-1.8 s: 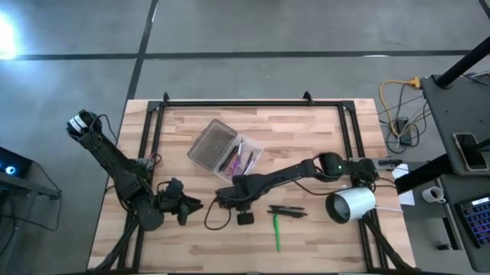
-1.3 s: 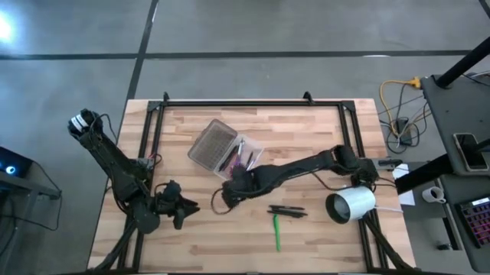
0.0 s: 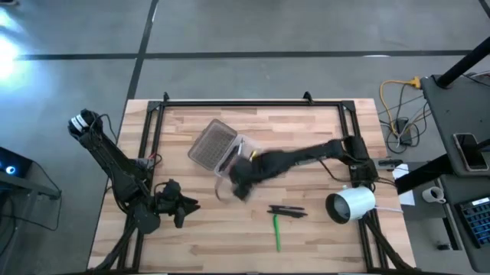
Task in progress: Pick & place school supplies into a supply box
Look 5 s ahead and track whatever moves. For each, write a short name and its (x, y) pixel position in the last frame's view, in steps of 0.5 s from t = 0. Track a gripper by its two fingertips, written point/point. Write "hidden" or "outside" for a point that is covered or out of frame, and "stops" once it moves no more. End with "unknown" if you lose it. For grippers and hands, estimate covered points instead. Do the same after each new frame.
black pen: (286, 207) (286, 207) (285, 206) (281, 201) (276, 196) (261, 181) (238, 158) (234, 157) stops
robot's right gripper: (244, 185)/(250, 178) (290, 216)/(292, 209) (295, 210)/(295, 205) (293, 208)/(294, 204) (290, 204)/(290, 203) (264, 171)/(264, 171) (246, 154)/(246, 153) (246, 154)/(244, 147) (280, 206)/(279, 197) (286, 220)/(286, 213) (284, 214)/(285, 209)

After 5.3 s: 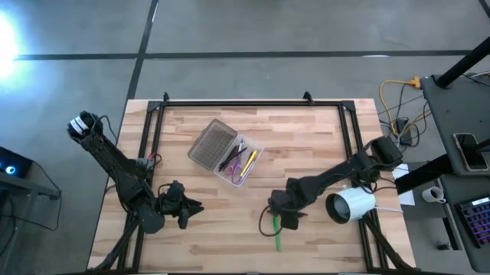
black pen: (289, 212) (289, 214) (289, 214) (289, 214) (289, 213) (280, 199) (249, 162) stops
robot's right gripper: (287, 213)/(288, 208) (289, 213)/(289, 209) (286, 214)/(286, 210) (287, 216)/(288, 212) (290, 212)/(291, 210) (273, 195)/(273, 195) (245, 156)/(245, 156) (232, 156)/(239, 159) (271, 204)/(275, 196) (284, 227)/(287, 218) (284, 219)/(287, 211)

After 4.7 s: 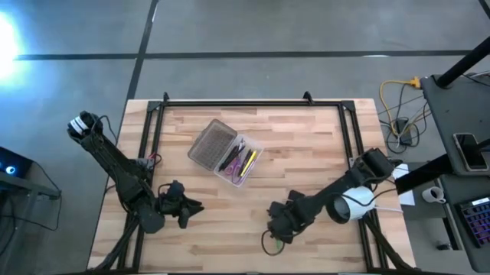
black pen: (284, 216) hidden hidden (244, 161) (241, 160) (242, 160) (242, 160) (242, 160) (242, 160) hidden hidden
robot's left gripper: (202, 204)/(204, 208) (202, 205)/(204, 208) (202, 205)/(204, 208) (202, 205)/(204, 208) (202, 205)/(204, 208) (202, 204)/(204, 208) (202, 204)/(204, 207) (202, 204)/(204, 207) (202, 204)/(204, 207) (202, 203)/(204, 207) (201, 168)/(204, 169)
robot's right gripper: (283, 222)/(286, 214) (286, 215)/(288, 212) (268, 191)/(268, 190) (239, 154)/(240, 154) (231, 161)/(237, 163) (270, 201)/(277, 196) (276, 229)/(286, 224) (275, 232)/(283, 227) (259, 194)/(260, 194) (232, 153)/(235, 154) (244, 157)/(249, 155)

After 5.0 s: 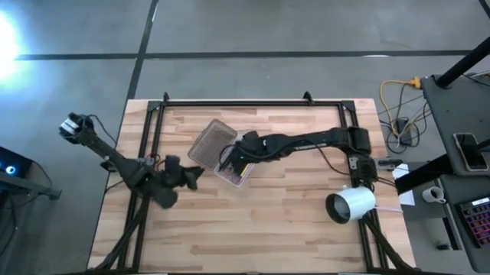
robot's left gripper: (201, 168)/(204, 169) (186, 141)/(190, 141) (187, 135)/(187, 135) (195, 137)/(195, 137) (203, 135)/(203, 135) (212, 134)/(212, 134) (227, 139)/(227, 139) (230, 144)/(230, 144) (213, 147)/(213, 147) (219, 151)/(219, 151) (221, 153)/(221, 153)
robot's right gripper: (244, 157)/(249, 155) (254, 153)/(258, 150) (268, 168)/(269, 167) (266, 169)/(266, 169) (263, 163)/(263, 163) (263, 164)/(263, 164) (247, 158)/(247, 158) (252, 159)/(252, 159) (237, 150)/(237, 150) (233, 147)/(234, 147) (235, 165)/(235, 165)

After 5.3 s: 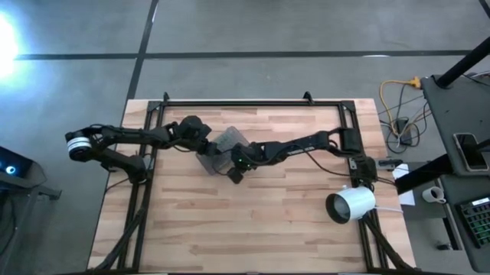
robot's left gripper: (221, 153)/(221, 153) (221, 152)/(221, 152) (226, 130)/(226, 130) (223, 131)/(223, 131) (209, 137)/(209, 137) (191, 147)/(191, 147) (194, 155)/(194, 155) (199, 159)/(199, 159) (201, 161)/(201, 161) stops
robot's right gripper: (235, 163)/(235, 163) (237, 161)/(237, 161) (266, 134)/(266, 134) (319, 152)/(319, 152) (294, 147)/(294, 147) (321, 135)/(321, 135) (319, 137)/(319, 137) (315, 140)/(315, 140) stops

